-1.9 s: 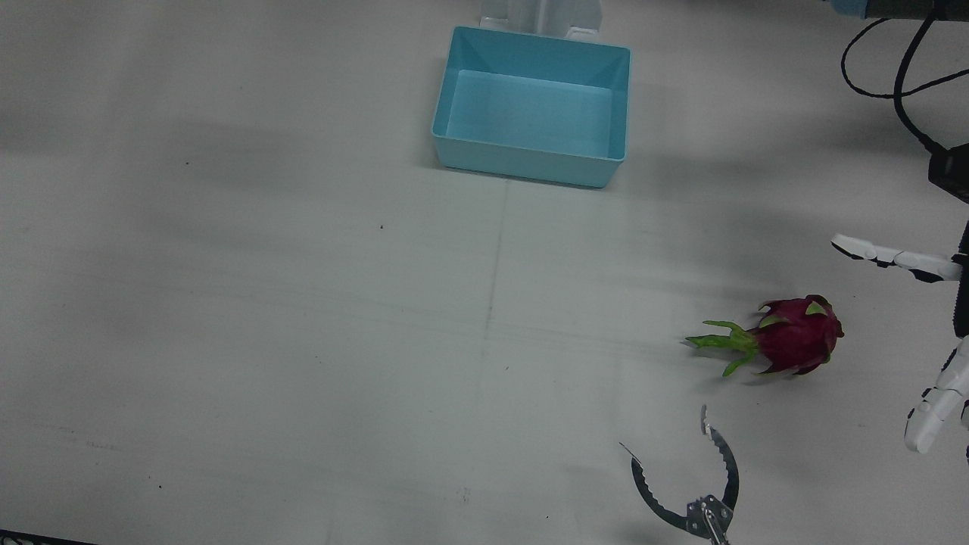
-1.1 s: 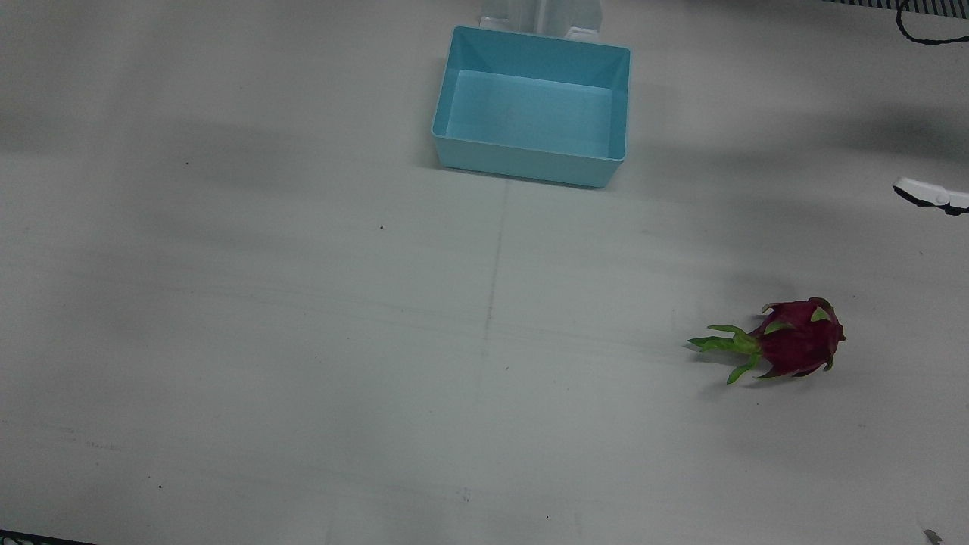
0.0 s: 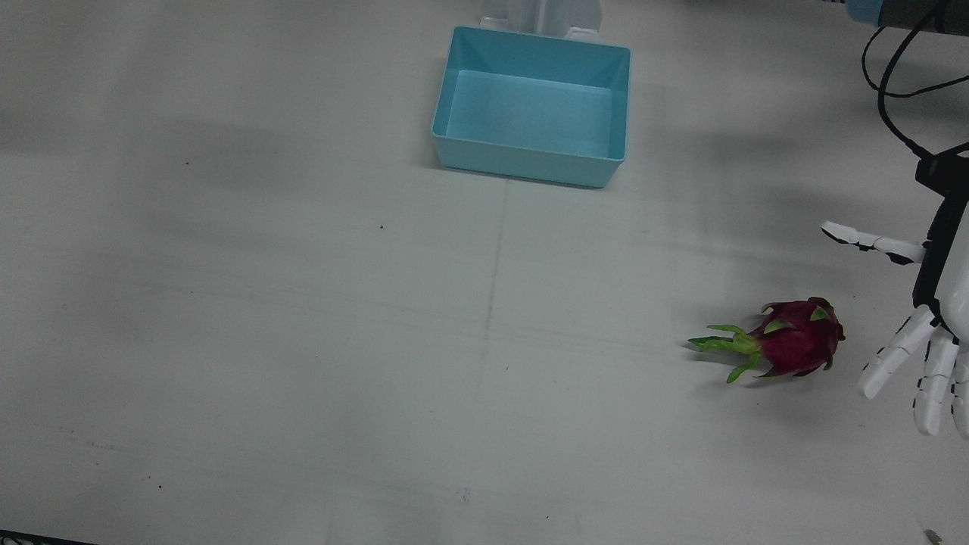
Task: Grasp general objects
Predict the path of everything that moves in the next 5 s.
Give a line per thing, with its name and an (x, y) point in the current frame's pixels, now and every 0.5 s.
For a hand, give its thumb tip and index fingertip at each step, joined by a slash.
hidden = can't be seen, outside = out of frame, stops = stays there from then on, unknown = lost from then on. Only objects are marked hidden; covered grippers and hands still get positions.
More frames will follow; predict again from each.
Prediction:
white robot hand: (824, 227)/(865, 395) (766, 242)/(818, 402) (740, 253)/(797, 402) (733, 260)/(792, 399) (729, 268)/(789, 398) (730, 274)/(791, 402) (730, 278)/(794, 404) (730, 280)/(795, 404) (730, 279)/(796, 400) (730, 279)/(797, 395) (734, 286)/(795, 386)

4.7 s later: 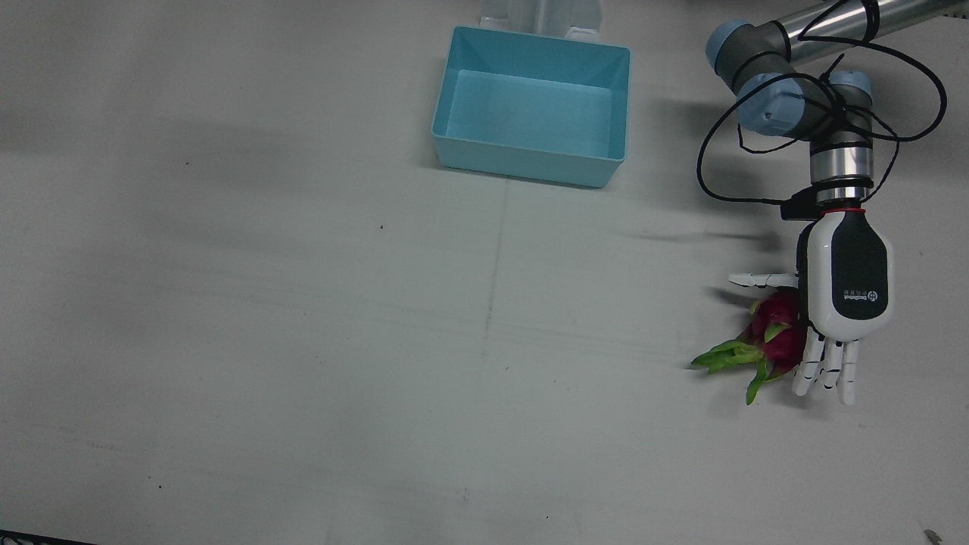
dragon fruit: (775, 335) (775, 333) (774, 331) (774, 329) (733, 294) (693, 260) (639, 225) (583, 190) (521, 123) (451, 6) hidden
white robot hand: (730, 279)/(798, 394) (737, 291)/(793, 381) (744, 304)/(789, 368) (751, 316)/(784, 356) (718, 281)/(744, 328) (685, 245)/(703, 301) (633, 199)/(639, 267) (576, 151)/(570, 233) (517, 88)/(498, 161) (454, 0)/(421, 35) (447, 0)/(410, 0)

